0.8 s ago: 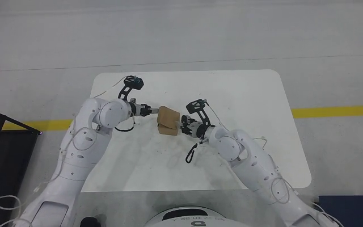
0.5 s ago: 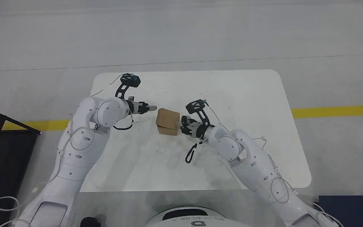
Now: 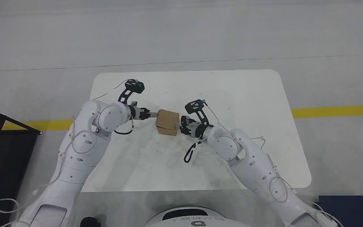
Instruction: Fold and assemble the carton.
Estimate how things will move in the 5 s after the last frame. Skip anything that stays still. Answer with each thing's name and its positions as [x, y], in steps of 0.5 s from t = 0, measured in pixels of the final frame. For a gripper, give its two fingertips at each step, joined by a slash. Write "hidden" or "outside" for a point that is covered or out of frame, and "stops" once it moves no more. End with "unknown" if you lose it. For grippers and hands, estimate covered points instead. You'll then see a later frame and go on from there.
robot's left gripper: [134, 107]/[158, 116] [135, 106]/[158, 115] [139, 107]/[161, 116] [139, 106]/[160, 114] [144, 106]/[163, 114] [147, 108]/[164, 115] [147, 108]/[164, 116] [140, 103]/[161, 112] [144, 105]/[165, 116] [144, 106]/[164, 116] [140, 102]/[161, 109]

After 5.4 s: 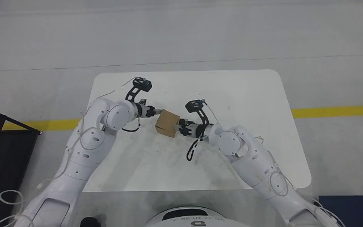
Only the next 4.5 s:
robot's left gripper: [143, 104]/[163, 113] [148, 108]/[165, 116] [144, 105]/[161, 112] [144, 104]/[165, 114] [145, 105]/[166, 115] [135, 103]/[158, 108] [126, 109]/[141, 105] stops
robot's right gripper: [172, 126]/[179, 124] [172, 126]/[179, 124] [172, 126]/[179, 124] [172, 126]/[179, 124] [172, 126]/[180, 124] [178, 117]/[189, 113] [162, 119]/[162, 119] [160, 119]/[161, 119] [163, 126]/[163, 126] [167, 133]/[167, 133]

